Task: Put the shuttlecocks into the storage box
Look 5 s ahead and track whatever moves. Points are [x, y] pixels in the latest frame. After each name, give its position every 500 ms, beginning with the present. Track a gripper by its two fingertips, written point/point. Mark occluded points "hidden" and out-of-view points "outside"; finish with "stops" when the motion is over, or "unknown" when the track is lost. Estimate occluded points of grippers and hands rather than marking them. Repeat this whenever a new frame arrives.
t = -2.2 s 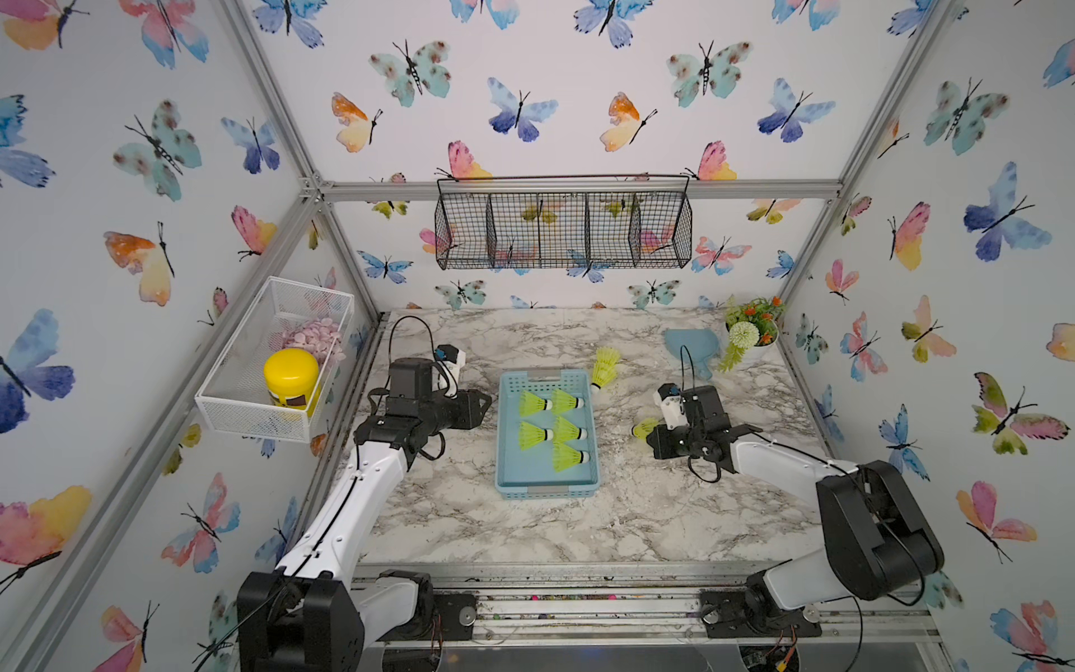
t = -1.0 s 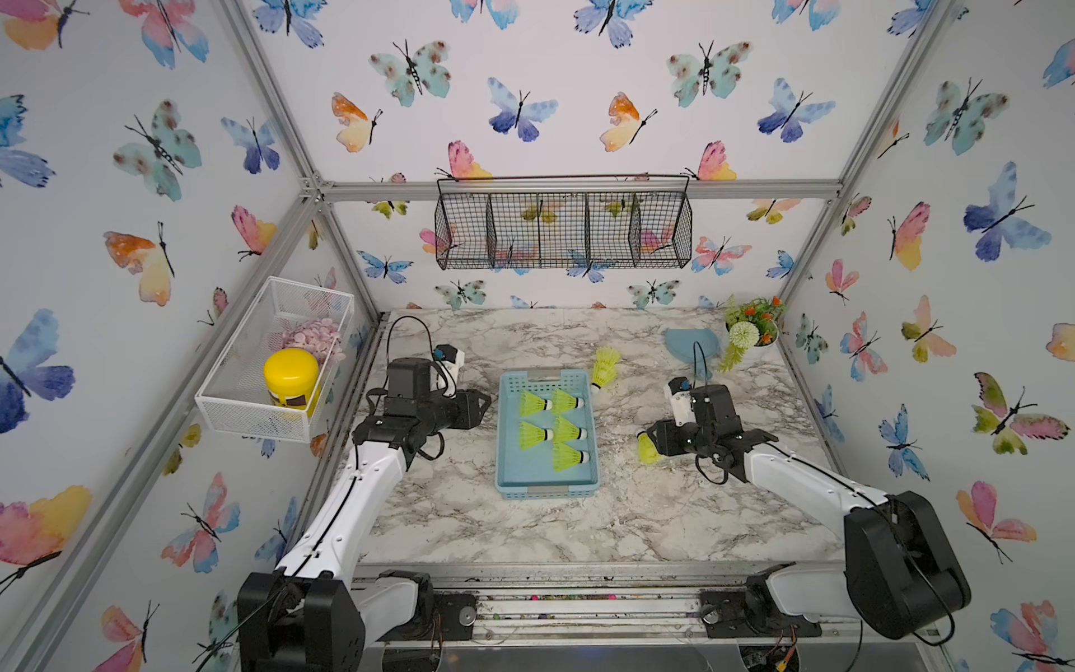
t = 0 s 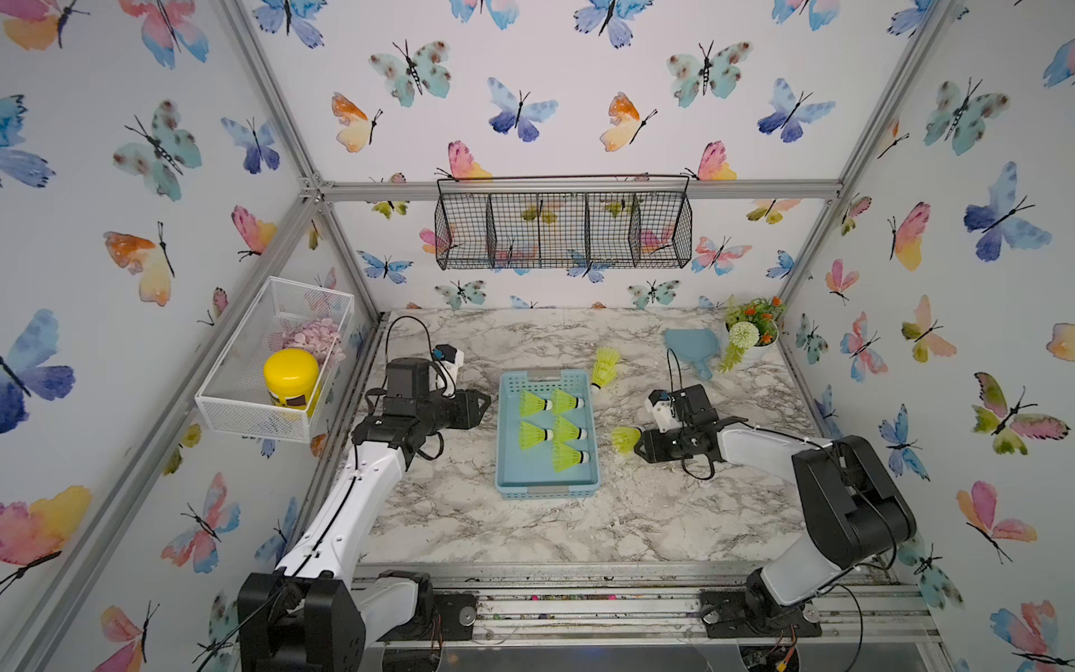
yellow-green shuttlecock: [628, 440] [621, 425] [623, 415] [626, 406] [629, 402] [633, 395] [620, 402] [610, 409] [610, 410] [577, 405] [549, 409]
left gripper: [490, 398]/[482, 413] [489, 398]/[480, 413] [487, 396]/[479, 413] [487, 396]/[479, 413] [492, 397]/[483, 414] [519, 401]/[506, 418] [571, 403]/[557, 418] [611, 406]/[598, 418] [611, 410]/[606, 415] [580, 402]/[576, 408] [553, 404]/[549, 410]
right gripper: [633, 445]/[638, 452] [625, 435]/[628, 440] [623, 425]/[628, 432] [623, 416]/[628, 422] [627, 412]/[631, 419] [630, 407]/[635, 414] [618, 417]/[623, 423] [608, 426]/[614, 431] [608, 428]/[616, 435] [624, 423]/[634, 438] [637, 415]/[648, 436]

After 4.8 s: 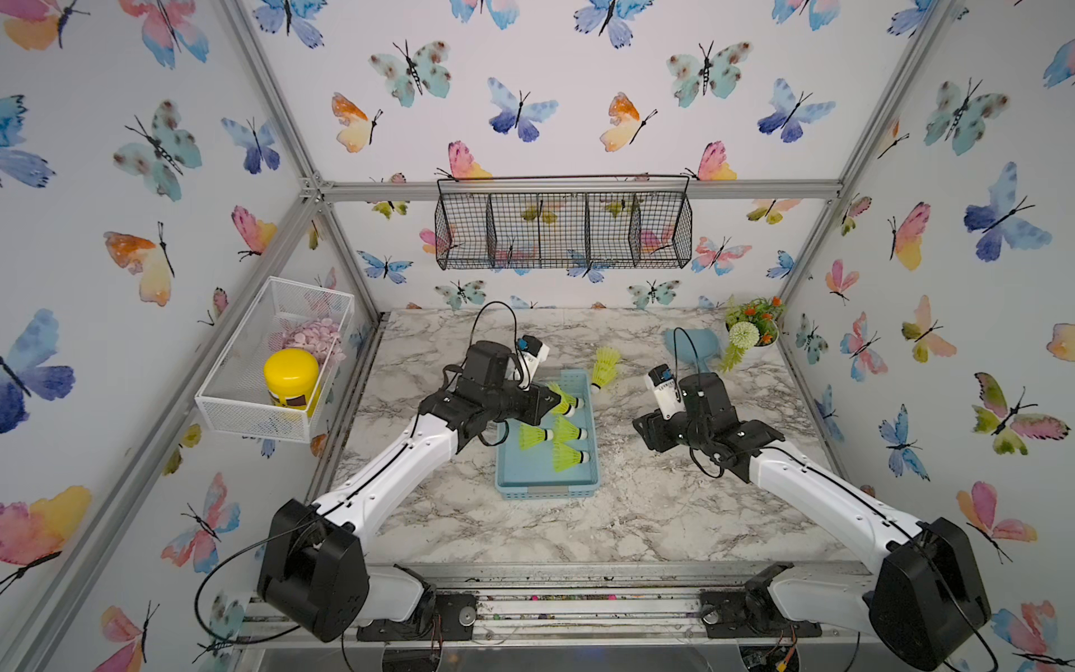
yellow-green shuttlecock: [558, 402] [537, 430] [534, 444] [534, 454] stops
left gripper: [561, 396]/[558, 403] [542, 424]/[538, 431] [539, 437]/[536, 444] [539, 447]/[536, 454] [541, 448]/[537, 454] [542, 449]/[538, 456] [543, 449]/[539, 458] [545, 447]/[540, 461] [546, 445]/[540, 464] [540, 442]/[536, 462] [529, 416]/[525, 438]

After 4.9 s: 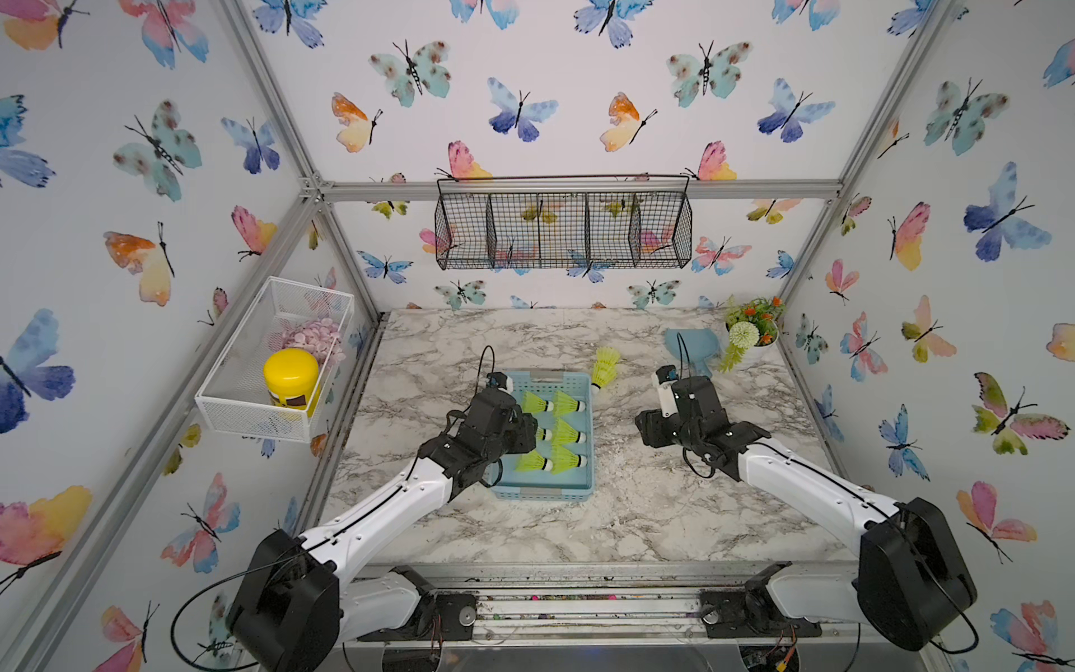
yellow-green shuttlecock: [601, 375] [601, 375] [601, 375] [601, 375] [601, 374] [603, 378] [619, 403] [636, 431] [644, 444] [647, 440] [647, 425]
yellow-green shuttlecock: [606, 361] [606, 361] [606, 361] [606, 361] [603, 361] [599, 364] [611, 389] [625, 414] [633, 423] [637, 418] [638, 409]
left gripper: [536, 425]/[532, 447] [514, 399]/[507, 423] [508, 400]/[498, 425] [504, 400]/[494, 425] [502, 398]/[492, 423] [502, 398]/[492, 423] [502, 398]/[492, 423] [506, 400]/[495, 426] [511, 404]/[499, 428] [512, 405]/[501, 428] [523, 410]/[507, 432]
right gripper: [635, 417]/[643, 438] [621, 405]/[626, 425] [604, 389]/[607, 405] [593, 380]/[594, 394] [591, 382]/[593, 391] [595, 388]/[597, 395] [616, 414]/[618, 421] [633, 444]/[637, 451] [642, 460]/[645, 467] [645, 459]/[648, 465] [641, 442]/[646, 448]

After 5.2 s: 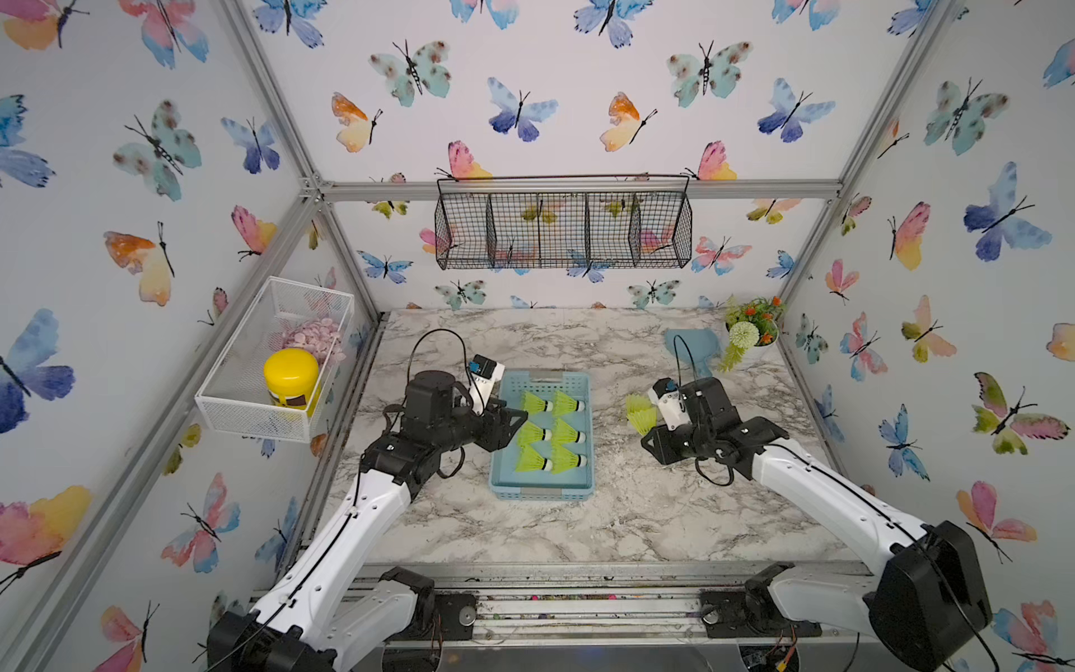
yellow-green shuttlecock: [647, 423] [630, 421] [624, 421] [622, 423] [602, 431] [577, 442] [553, 452] [550, 463] [555, 471] [559, 479] [561, 481]
left gripper: [529, 413]/[511, 435] [594, 423]/[569, 438] [618, 422]/[593, 434] [620, 419]/[611, 425] [601, 426]/[597, 431] [579, 435]/[574, 442] [556, 445]/[552, 452] [555, 456]/[552, 463] [560, 464]/[556, 471] [565, 472]/[561, 479] [569, 475]/[565, 481]

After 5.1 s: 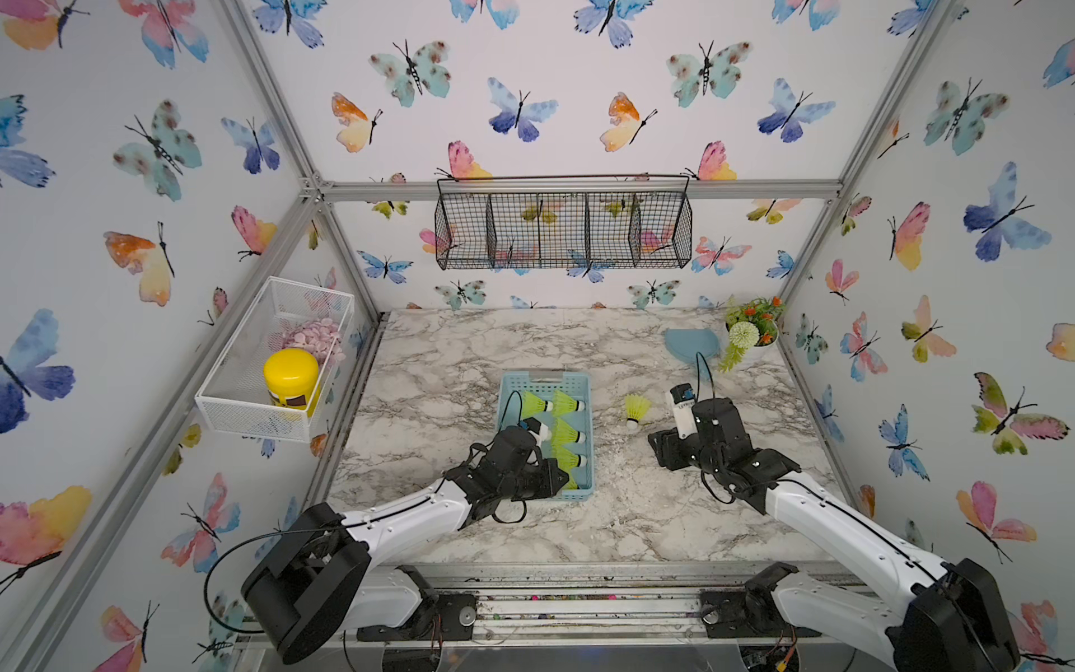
yellow-green shuttlecock: [635, 410] [635, 410] [635, 410] [635, 410] [635, 410] [635, 410] [635, 410] [635, 410] [635, 407] [635, 405] [632, 386]
left gripper: [569, 475]/[566, 482] [574, 470]/[568, 482] [573, 465]/[563, 487] [568, 469]/[559, 492] [568, 469]/[559, 492] [574, 460]/[563, 485] [555, 439]/[545, 464] [503, 407]/[495, 434] [496, 407]/[487, 434] [492, 410]/[484, 437] [517, 412]/[502, 435]
right gripper: [647, 435]/[657, 459] [647, 435]/[657, 459] [647, 437]/[657, 460] [647, 437]/[657, 460] [647, 437]/[657, 460] [645, 437]/[656, 460] [640, 432]/[647, 454] [632, 419]/[636, 440] [629, 414]/[632, 433] [627, 410]/[628, 427] [625, 396]/[628, 403]

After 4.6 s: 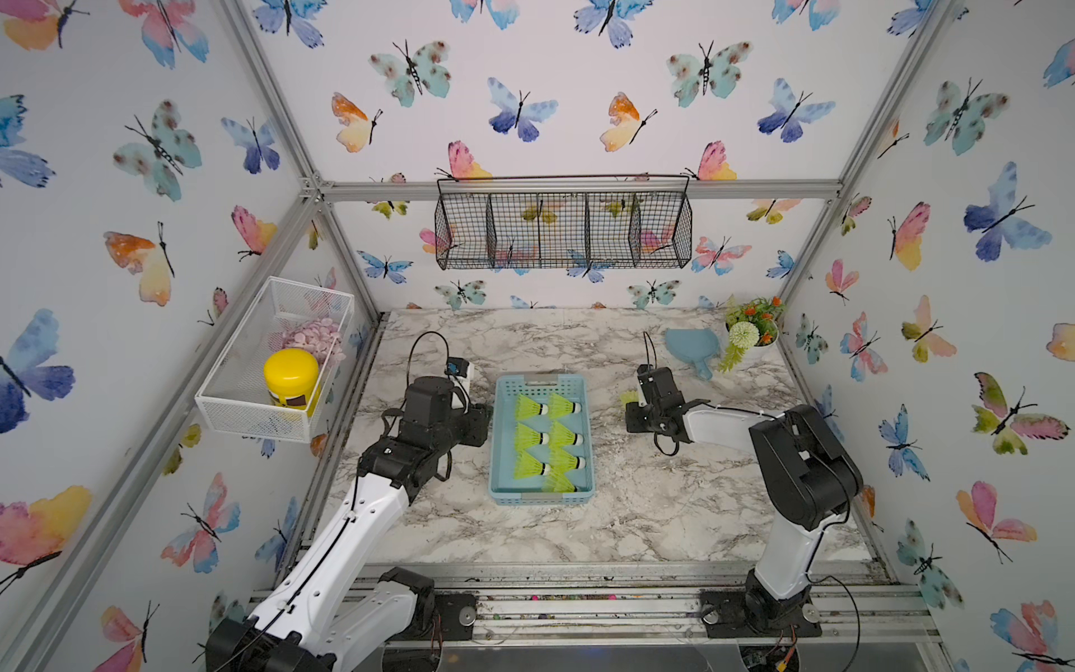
yellow-green shuttlecock: [635, 405] [626, 389] [602, 404] [588, 418] [584, 423] [565, 437] [536, 459] [531, 470] [531, 480] stops
left gripper: [492, 410]/[484, 437] [530, 410]/[514, 433] [585, 406]/[561, 426] [594, 415]/[572, 429] [593, 415]/[583, 424] [571, 426]/[567, 433] [541, 447]/[537, 455] [532, 459]/[529, 467] [531, 467]/[527, 475] stops
right gripper: [627, 413]/[628, 423] [621, 400]/[624, 407] [601, 418]/[605, 423] [591, 431]/[595, 437] [588, 436]/[599, 445] [599, 432]/[615, 450] [615, 425]/[628, 449] stops

